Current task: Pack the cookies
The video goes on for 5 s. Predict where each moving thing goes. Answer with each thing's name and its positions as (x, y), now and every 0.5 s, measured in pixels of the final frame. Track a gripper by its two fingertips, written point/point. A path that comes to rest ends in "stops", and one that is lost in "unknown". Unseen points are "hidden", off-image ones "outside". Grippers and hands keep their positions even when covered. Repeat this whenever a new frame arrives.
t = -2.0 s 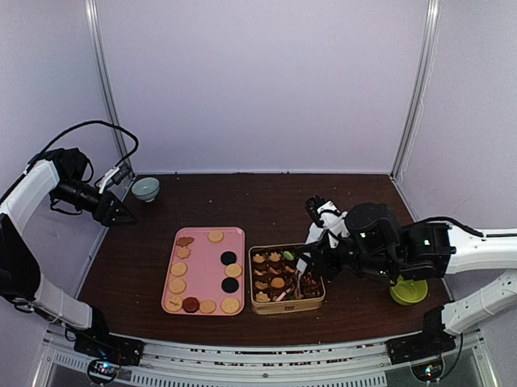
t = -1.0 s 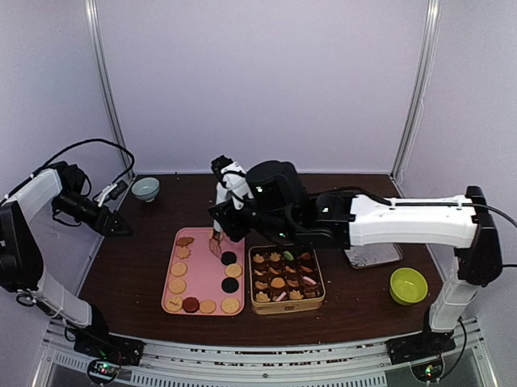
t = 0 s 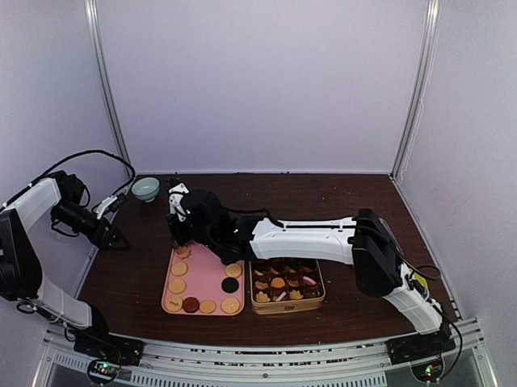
metal tongs with white handles: (179, 225) (181, 230) (215, 235) (265, 240) (304, 248) (315, 259) (315, 262) (304, 230) (203, 237) (205, 248) (202, 251)
tan flower-shaped cookie: (183, 252) (182, 254) (212, 258) (257, 263) (293, 271) (308, 284) (310, 292) stops
robot's left gripper: (120, 240)/(130, 248) (120, 240)/(130, 248) (121, 239)/(130, 247) (122, 237)/(131, 244) (123, 232)/(131, 238) stops
robot's right gripper: (168, 218)/(180, 210) (169, 224)/(181, 217) (177, 226)/(185, 222) (229, 198)/(238, 193) (302, 245)/(309, 239) (307, 254)/(314, 247) (307, 256)/(315, 247) (299, 226)/(308, 218) (192, 218)/(201, 214) (204, 227)/(213, 228) (202, 221)/(215, 226)

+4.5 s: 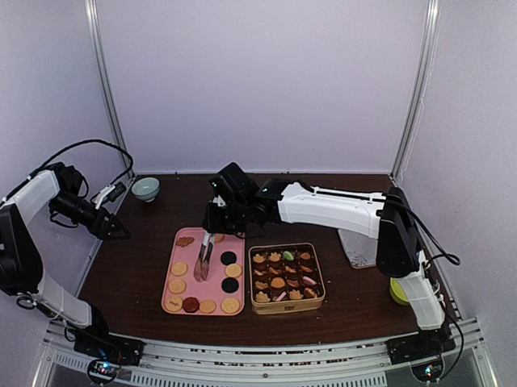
bear-print tin lid: (369, 244) (369, 244) (369, 244) (369, 244) (369, 244) (369, 244) (361, 234) (311, 207) (240, 191) (200, 183) (189, 173)
robot's left gripper: (121, 229)/(130, 236) (121, 230)/(130, 238) (121, 231)/(130, 239) (121, 231)/(130, 239) (121, 231)/(130, 239) (119, 229)/(129, 238) (118, 227)/(128, 236) (119, 220)/(128, 231) (147, 191)/(144, 205) (162, 182)/(148, 190) (160, 181)/(145, 184)
robot's right gripper: (204, 226)/(214, 227) (202, 222)/(215, 226) (205, 228)/(222, 235) (273, 200)/(289, 201) (343, 253)/(357, 251) (337, 255)/(348, 254) (343, 247)/(343, 247) (314, 201)/(314, 201) (259, 184)/(259, 184) (226, 171)/(226, 171) (212, 158)/(212, 158)

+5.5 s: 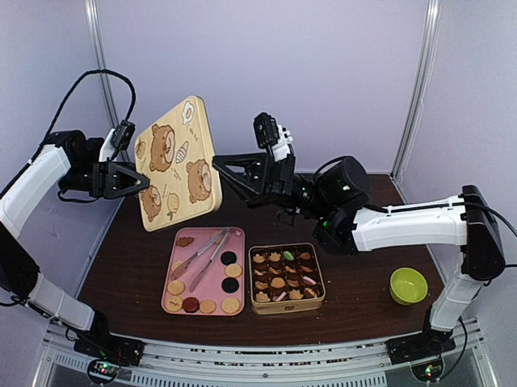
bear-print tin lid: (178, 164) (179, 173) (180, 181) (183, 188) (209, 214) (263, 247) (288, 260) (289, 271) (298, 276) (292, 275) (288, 275)
robot's left gripper: (157, 182)/(149, 183) (152, 179)/(151, 179) (153, 181)/(152, 181) (157, 187)/(156, 187) (163, 199)/(158, 203) (167, 212)/(175, 229) (201, 241)/(205, 265) (224, 250)/(226, 275) (233, 256)/(234, 280) (236, 257)/(236, 280) (237, 259)/(237, 282)
robot's right gripper: (214, 162)/(214, 162) (223, 169)/(221, 170) (227, 173)/(219, 182) (219, 197)/(218, 199) (232, 211)/(232, 212) (298, 260)/(298, 262) (313, 266)/(313, 267) (314, 273)/(317, 280) (318, 278)/(330, 284) (314, 282)/(329, 284) (304, 283)/(322, 283)

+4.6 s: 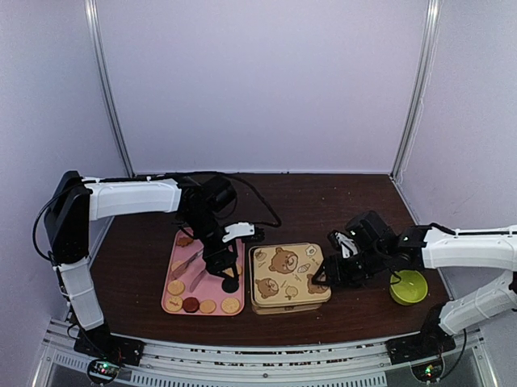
bear-print tin lid: (291, 275) (288, 275) (285, 276) (285, 276) (285, 276) (285, 271) (284, 270) stops
robot's left gripper: (236, 258)/(237, 281) (237, 260)/(237, 283) (240, 262)/(240, 283) (244, 255)/(246, 275) (239, 252)/(242, 270) (235, 252)/(238, 269) (235, 252)/(238, 269) (236, 251)/(240, 269) (247, 241)/(254, 257) (254, 240)/(259, 253) (256, 242)/(258, 246)
robot's right gripper: (312, 282)/(328, 284) (304, 282)/(321, 282) (303, 277)/(320, 276) (312, 276)/(327, 269) (296, 323)/(303, 316) (287, 310)/(293, 304) (280, 302)/(286, 294) (304, 261)/(321, 255) (306, 259)/(321, 257) (299, 247)/(311, 247) (299, 244)/(308, 245)

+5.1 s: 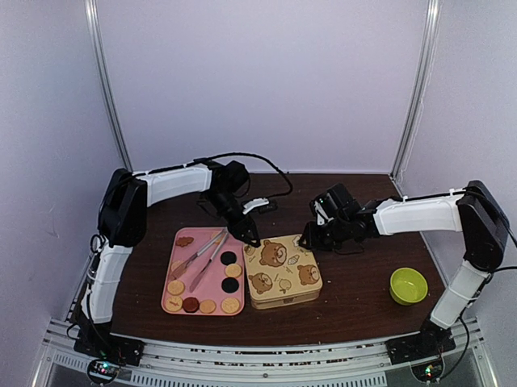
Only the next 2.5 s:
robot's left gripper: (257, 242)/(258, 246) (250, 231)/(255, 239) (179, 180)/(193, 192) (117, 220)/(139, 223) (112, 203)/(136, 207) (115, 203)/(140, 208)
robot's right gripper: (299, 244)/(308, 245) (298, 227)/(318, 229) (351, 200)/(384, 205) (410, 207)/(440, 220) (417, 215)/(445, 229) (402, 209)/(431, 217)

